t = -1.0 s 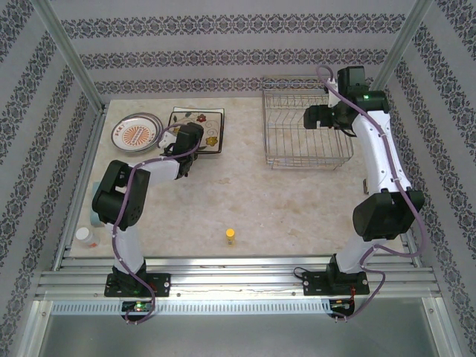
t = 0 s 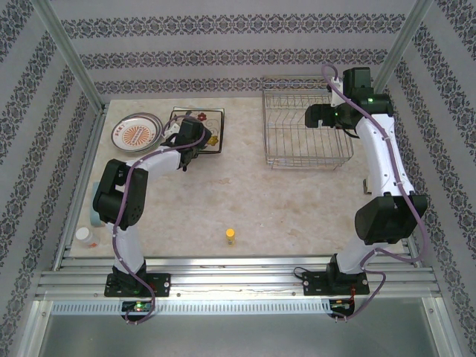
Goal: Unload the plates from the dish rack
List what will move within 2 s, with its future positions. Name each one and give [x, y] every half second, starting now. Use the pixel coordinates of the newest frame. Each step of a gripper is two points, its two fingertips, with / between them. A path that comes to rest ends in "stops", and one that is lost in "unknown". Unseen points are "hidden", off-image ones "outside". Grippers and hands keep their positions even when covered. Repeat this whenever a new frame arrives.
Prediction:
robot's left gripper: [188, 152]/[203, 134] [187, 147]/[205, 131] [143, 130]/[174, 127] [130, 171]/[157, 168] [135, 171]/[160, 169]
robot's right gripper: [311, 120]/[339, 121] [312, 120]/[341, 121] [313, 160]/[342, 159] [309, 175]/[335, 175] [308, 162]/[333, 162]

